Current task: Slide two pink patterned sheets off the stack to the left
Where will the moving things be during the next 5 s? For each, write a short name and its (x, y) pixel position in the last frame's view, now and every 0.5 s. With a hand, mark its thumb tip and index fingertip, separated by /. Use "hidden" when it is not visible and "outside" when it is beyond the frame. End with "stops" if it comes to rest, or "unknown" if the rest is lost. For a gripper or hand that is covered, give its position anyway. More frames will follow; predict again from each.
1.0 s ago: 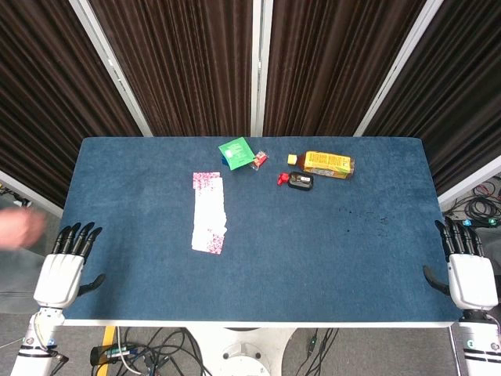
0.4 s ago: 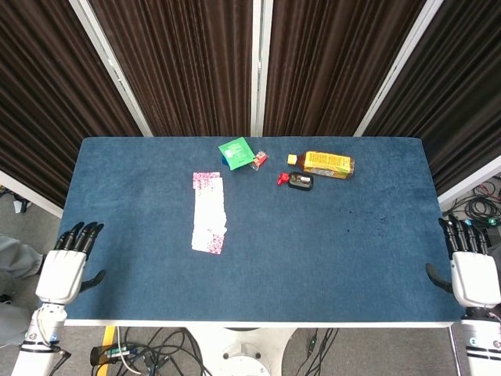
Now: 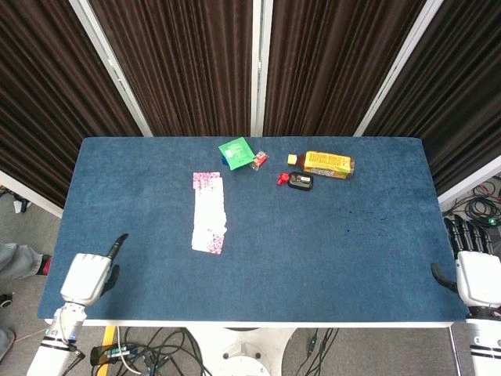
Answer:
pink patterned sheet: (207, 243) (207, 243) (207, 243) (207, 243) (200, 240) (176, 236) (154, 226) stops
pink patterned sheet: (207, 237) (207, 237) (207, 237) (207, 237) (204, 237) (203, 237) (203, 237) (203, 237) (203, 237) (199, 238) (185, 249)
left robot hand: (117, 266)/(127, 234) (162, 272)/(177, 246) (186, 269)/(204, 244) (193, 266)/(207, 243) (184, 264)/(199, 242) (162, 258)/(175, 236) (141, 247)/(149, 222) (167, 252)/(179, 228) (184, 255)/(196, 232) (185, 259)/(197, 236) (172, 268)/(185, 246)

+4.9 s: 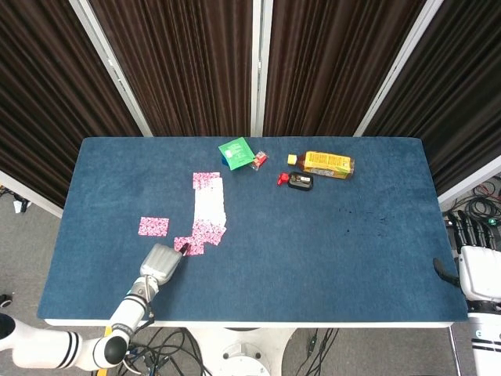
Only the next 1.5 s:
pink patterned sheet: (189, 246) (171, 259) stops
left robot hand: (176, 266)/(189, 244) (155, 277)/(169, 255) (123, 251)/(126, 219) (104, 236)/(100, 197)
right robot hand: (434, 258)/(449, 213) (431, 259)/(445, 214) (427, 260)/(440, 214) (425, 261)/(438, 214)

